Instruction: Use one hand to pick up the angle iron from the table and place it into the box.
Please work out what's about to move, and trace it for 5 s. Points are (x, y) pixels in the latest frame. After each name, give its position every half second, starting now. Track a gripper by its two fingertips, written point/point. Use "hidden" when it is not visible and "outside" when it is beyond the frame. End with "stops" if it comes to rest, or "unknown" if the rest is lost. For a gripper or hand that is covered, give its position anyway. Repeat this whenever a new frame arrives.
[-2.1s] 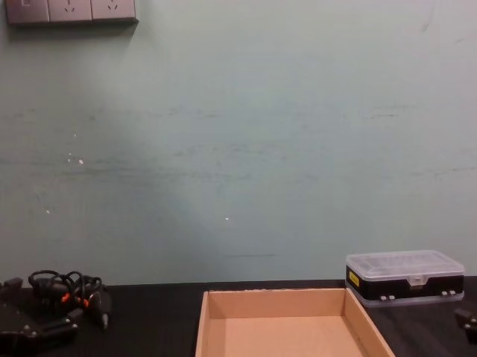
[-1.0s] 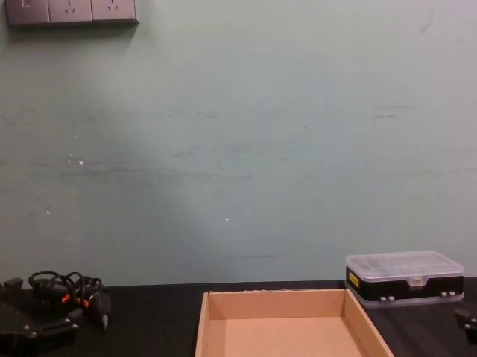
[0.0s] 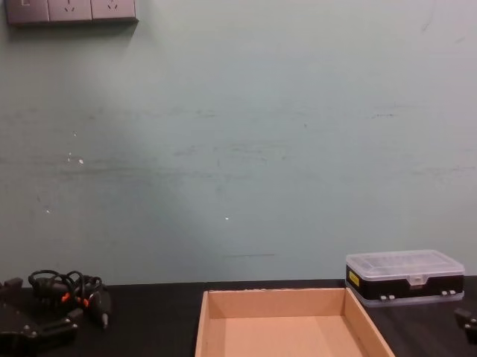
robot's right gripper: (462, 318)/outside (462, 318)/outside (469, 306)/outside outside outside outside outside outside outside outside outside

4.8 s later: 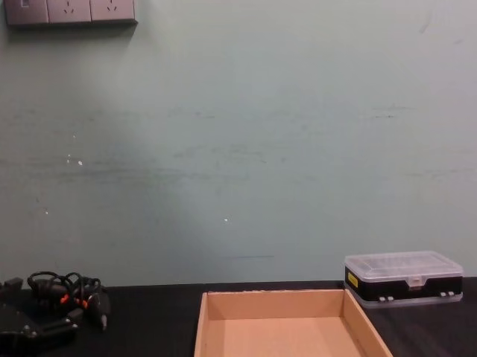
silver angle iron bracket: hidden hidden hidden (400, 324) (368, 293) (346, 312) (340, 332) (346, 342) stops
robot's right gripper: outside outside outside (412, 320)/(413, 319) (371, 264)/(373, 263) (347, 292)/(348, 291) (341, 313)/(342, 312) (341, 320)/(348, 314) (328, 304)/(355, 287) (329, 279)/(374, 253) (362, 269)/(407, 242)

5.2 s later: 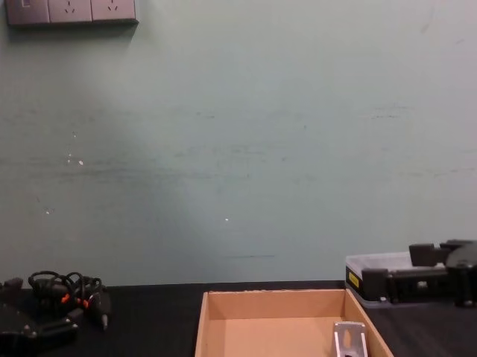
silver angle iron bracket: hidden hidden hidden hidden hidden hidden hidden hidden hidden (361, 317) (335, 314)
robot's right gripper: (368, 284)/(412, 256) outside/(419, 351) outside outside outside outside outside outside outside (334, 311)/(357, 292) (299, 279)/(321, 265)

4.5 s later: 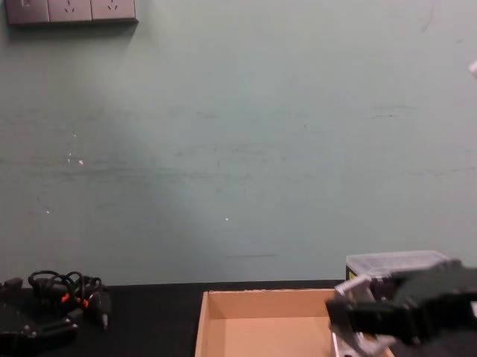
silver angle iron bracket: (361, 317) (335, 314) (309, 311) (300, 329) (301, 338) (298, 349) stops
robot's right gripper: (334, 311)/(357, 292) (299, 279)/(321, 265) (282, 302)/(302, 288) (277, 328)/(297, 313) (279, 338)/(299, 324) (274, 339)/(306, 316) (281, 315)/(326, 285) (297, 330)/(345, 293) outside/(338, 346) outside outside

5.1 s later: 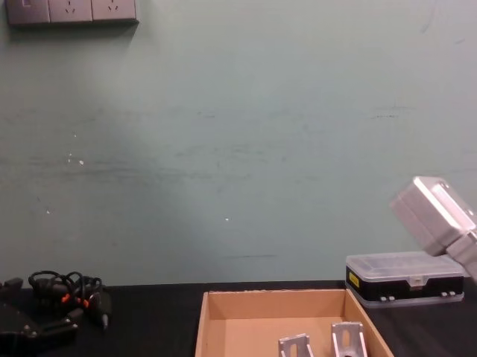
silver angle iron bracket: hidden hidden hidden hidden hidden hidden hidden (300, 353) (288, 315) (268, 286) (235, 331)
robot's right gripper: outside outside outside outside outside outside outside outside (319, 246)/(323, 244) (274, 257)/(278, 256) (241, 304)/(243, 302)

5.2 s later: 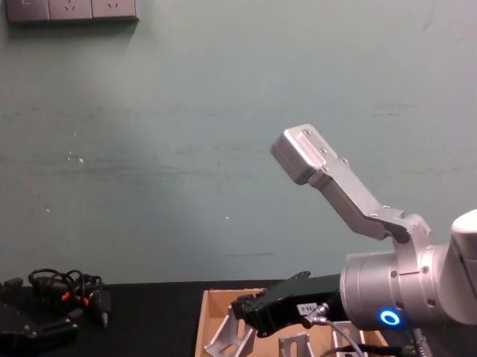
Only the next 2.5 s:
silver angle iron bracket: (232, 336) (238, 344) (248, 349) stops
robot's right gripper: (237, 309)/(239, 307) (241, 319)/(244, 317) (244, 323)/(251, 317) (232, 316)/(259, 296) (255, 284)/(302, 250) (336, 264)/(387, 227)

